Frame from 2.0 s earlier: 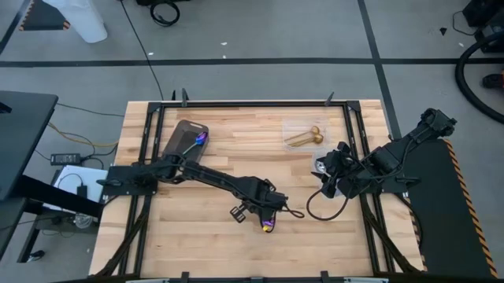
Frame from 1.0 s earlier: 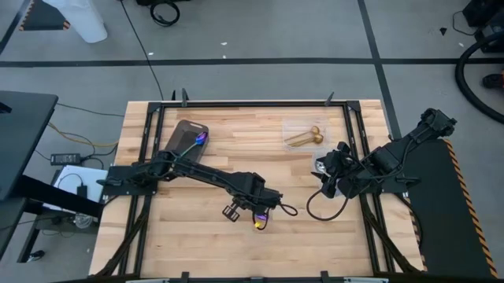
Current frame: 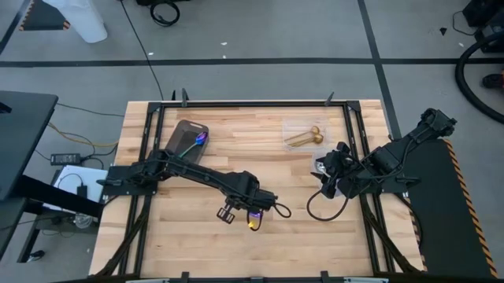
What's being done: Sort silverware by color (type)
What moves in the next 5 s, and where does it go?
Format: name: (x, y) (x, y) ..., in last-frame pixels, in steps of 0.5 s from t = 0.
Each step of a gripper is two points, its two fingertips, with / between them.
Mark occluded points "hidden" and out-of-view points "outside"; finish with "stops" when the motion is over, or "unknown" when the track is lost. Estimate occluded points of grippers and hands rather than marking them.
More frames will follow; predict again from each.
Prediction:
iridescent spoon: (250, 202) (248, 199) (246, 195) (245, 193) (244, 194) (243, 192) (239, 182) (227, 160) (214, 144) (203, 139) (197, 140)
robot's left gripper: (236, 200)/(236, 200) (236, 197)/(236, 198) (235, 192)/(235, 192) (237, 190)/(237, 190) (242, 190)/(242, 191) (243, 190)/(242, 191) (237, 180)/(237, 181) (222, 156)/(222, 157) (208, 142)/(208, 143) (198, 136)/(198, 137) (195, 144)/(196, 145)

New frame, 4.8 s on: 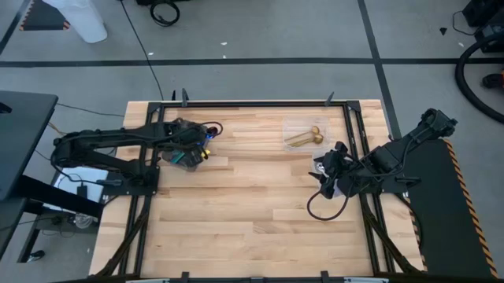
robot's left gripper: (195, 141)/(196, 142) (192, 144)/(192, 144) (187, 147)/(188, 147) (187, 147)/(187, 147) (185, 147)/(188, 149) (189, 147)/(193, 151) (216, 157)/(217, 162) (215, 160)/(215, 166) (204, 160)/(203, 166) (196, 160)/(195, 165) (195, 161)/(194, 166)

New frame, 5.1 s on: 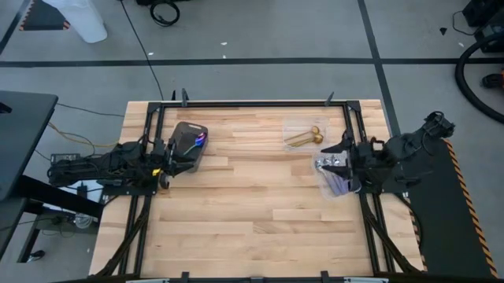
robot's left gripper: (195, 160)/(194, 166) (195, 156)/(195, 161) (197, 151)/(198, 156) stops
robot's right gripper: (319, 168)/(318, 153) (335, 165)/(331, 151) (336, 163)/(332, 149) (322, 175)/(319, 164) stops

